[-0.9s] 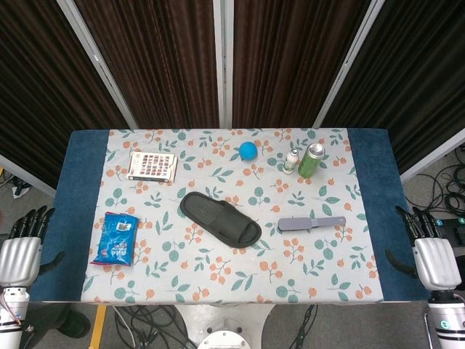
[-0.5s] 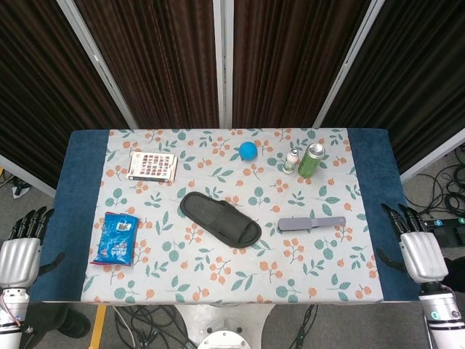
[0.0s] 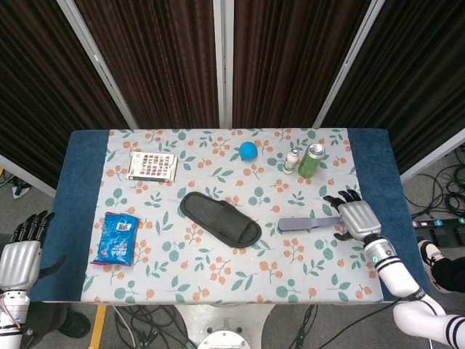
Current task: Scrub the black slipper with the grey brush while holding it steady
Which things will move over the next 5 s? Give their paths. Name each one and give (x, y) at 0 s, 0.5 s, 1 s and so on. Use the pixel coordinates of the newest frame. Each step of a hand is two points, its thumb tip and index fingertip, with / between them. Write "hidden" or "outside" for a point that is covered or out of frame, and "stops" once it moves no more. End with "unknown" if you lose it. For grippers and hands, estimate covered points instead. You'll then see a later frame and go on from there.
grey brush: (311, 223) (311, 223) (311, 223) (309, 223) (310, 218) (305, 206) (293, 197) (288, 202) (270, 211) (255, 215) (257, 219)
left robot hand: (65, 256)/(54, 213) (65, 257)/(54, 214) (65, 258)/(54, 215) (63, 259)/(51, 216) (70, 252)/(62, 208) (112, 232)/(117, 191) (173, 215)/(195, 183) (186, 219)/(210, 190) (189, 220)/(210, 195) stops
right robot hand: (334, 234)/(324, 198) (323, 233)/(318, 216) (321, 234)/(317, 217) (316, 231)/(312, 218) (316, 225)/(312, 214) (312, 213)/(309, 201) (300, 204)/(297, 192) (295, 208)/(293, 197) (278, 216)/(273, 205) (265, 220)/(257, 210) (268, 223)/(261, 213)

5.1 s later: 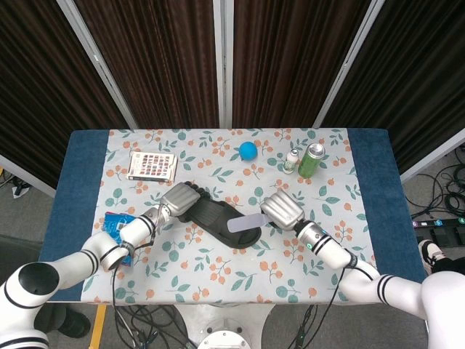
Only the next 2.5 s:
grey brush: (259, 220) (250, 225) (250, 213) (251, 228) (288, 218) (298, 225)
left robot hand: (189, 220)/(210, 195) (187, 220)/(208, 195) (187, 220)/(208, 195) (185, 220)/(206, 194) (185, 216)/(209, 187) (158, 198)/(171, 161)
right robot hand: (270, 223)/(262, 214) (259, 228)/(251, 220) (259, 217)/(252, 207) (260, 230)/(252, 221) (296, 224)/(292, 213) (312, 230)/(307, 219)

